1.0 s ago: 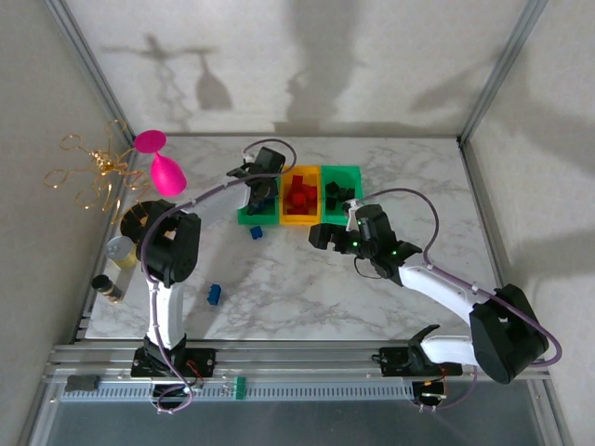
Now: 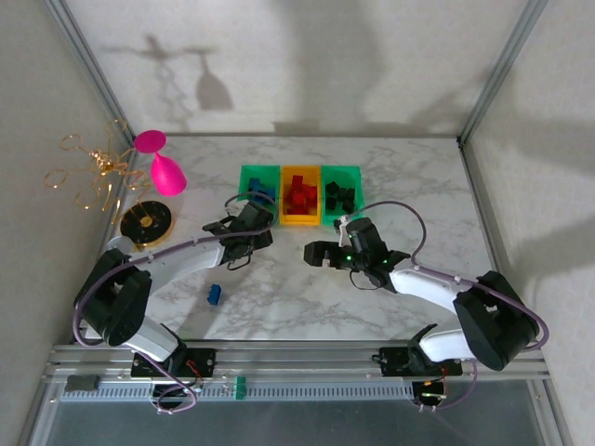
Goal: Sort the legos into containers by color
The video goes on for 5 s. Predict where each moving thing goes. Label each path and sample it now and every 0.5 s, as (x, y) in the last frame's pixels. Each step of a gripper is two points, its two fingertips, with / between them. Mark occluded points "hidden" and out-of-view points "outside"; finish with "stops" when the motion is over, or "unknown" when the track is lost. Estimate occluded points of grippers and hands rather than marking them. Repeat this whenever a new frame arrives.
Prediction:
robot's left gripper: (242, 238)/(262, 232) (250, 237)/(268, 229) (250, 233)/(263, 228) (252, 233)/(262, 229) (254, 197)/(265, 194) (254, 189)/(269, 186) (240, 194)/(258, 189) (211, 251)/(232, 244) (206, 284)/(228, 275) (211, 294)/(227, 288) (216, 291)/(223, 289)
robot's right gripper: (305, 253)/(329, 254) (306, 252)/(330, 254) (307, 250)/(331, 252) (307, 249)/(331, 251) (311, 237)/(334, 240) (317, 232)/(341, 236) (317, 238)/(341, 240) (297, 263)/(321, 260) (291, 277)/(314, 274) stops

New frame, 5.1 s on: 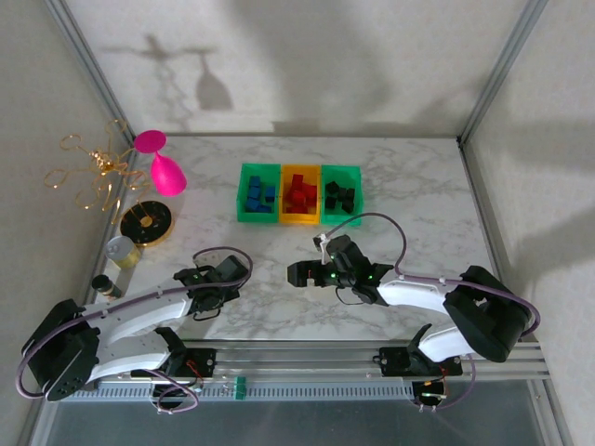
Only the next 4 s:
robot's left gripper: (217, 288)/(224, 286) (239, 236)/(246, 234) (253, 195)/(260, 193) (254, 185)/(268, 183) (218, 184)/(250, 174) (146, 234)/(177, 215) (159, 229)/(191, 217) (160, 217)/(192, 207) (160, 217)/(192, 207)
robot's right gripper: (288, 273)/(312, 271) (307, 247)/(331, 250) (332, 228)/(356, 235) (337, 226)/(360, 233) (352, 219)/(377, 227) (418, 201)/(449, 216) (411, 216)/(441, 225) (399, 214)/(430, 218) (399, 214)/(430, 218)

